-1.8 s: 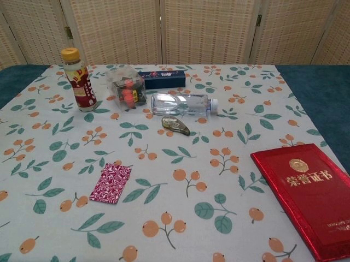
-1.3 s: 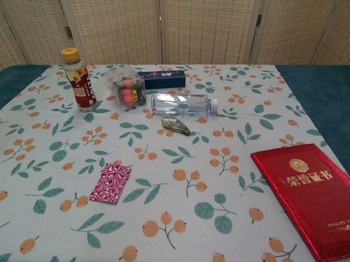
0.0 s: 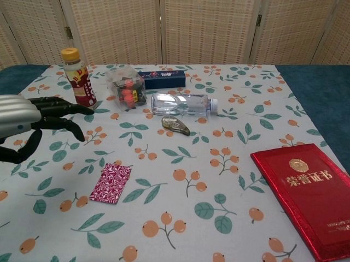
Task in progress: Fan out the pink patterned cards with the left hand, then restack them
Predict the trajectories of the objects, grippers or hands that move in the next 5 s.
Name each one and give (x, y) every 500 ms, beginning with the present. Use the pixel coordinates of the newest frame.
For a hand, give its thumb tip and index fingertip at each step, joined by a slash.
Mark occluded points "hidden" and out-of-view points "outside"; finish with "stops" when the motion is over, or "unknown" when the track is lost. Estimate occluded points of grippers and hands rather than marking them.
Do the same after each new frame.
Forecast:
pink patterned card: (111, 183) (111, 183) (111, 183) (111, 183) (107, 182) (96, 180) (90, 180) stops
pink patterned card: (111, 183) (111, 183) (111, 183) (111, 183) (106, 181) (88, 179) (71, 180) (65, 180) (65, 180) (64, 180) (61, 181)
pink patterned card: (111, 183) (111, 183) (111, 183) (111, 183) (105, 181) (85, 179) (58, 180) (39, 181) stops
left robot hand: (38, 132)/(83, 140) (62, 155)/(99, 164) (79, 166)/(109, 176) (92, 172)/(120, 180) (91, 175)/(118, 181) (69, 173)/(97, 179) (43, 173)/(72, 179) (22, 170)/(53, 177) (23, 166)/(54, 173) (39, 174)/(69, 180) (31, 174)/(62, 180)

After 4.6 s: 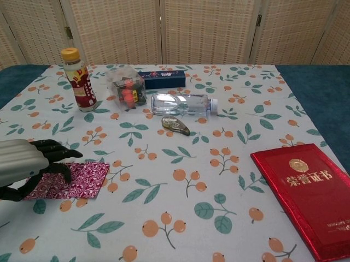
pink patterned card: (39, 181) (39, 181) (37, 182) (28, 182) stops
left robot hand: (38, 175)/(68, 182) (29, 174)/(61, 180) (14, 175)/(47, 180) (2, 175)/(29, 181) (5, 160)/(39, 158) (37, 173)/(74, 138) (64, 188)/(102, 145) (76, 193)/(109, 154) (81, 197)/(111, 159) (80, 200)/(109, 159) (78, 201)/(106, 161)

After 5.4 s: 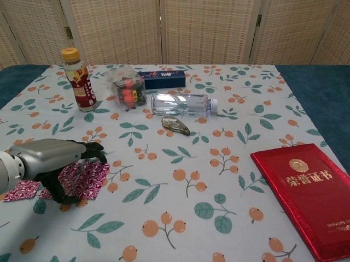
pink patterned card: (90, 181) (95, 171) (46, 154) (21, 173) (21, 177) (23, 179) (26, 180) stops
left robot hand: (79, 200)/(105, 163) (82, 186)/(104, 154) (32, 170)/(55, 138) (7, 191)/(33, 154) (9, 195)/(37, 158) (10, 199)/(40, 159) (16, 198)/(47, 154) (29, 198)/(62, 151) (42, 202)/(73, 157) (46, 201)/(74, 160) (41, 195)/(66, 158)

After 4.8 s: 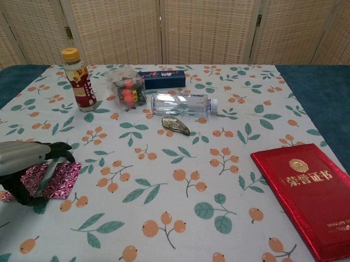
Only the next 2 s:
pink patterned card: (62, 180) (48, 172) (23, 179) stops
left robot hand: (48, 200)/(73, 162) (31, 188)/(56, 153) (7, 195)/(31, 160) (9, 197)/(35, 158) (10, 192)/(37, 146)

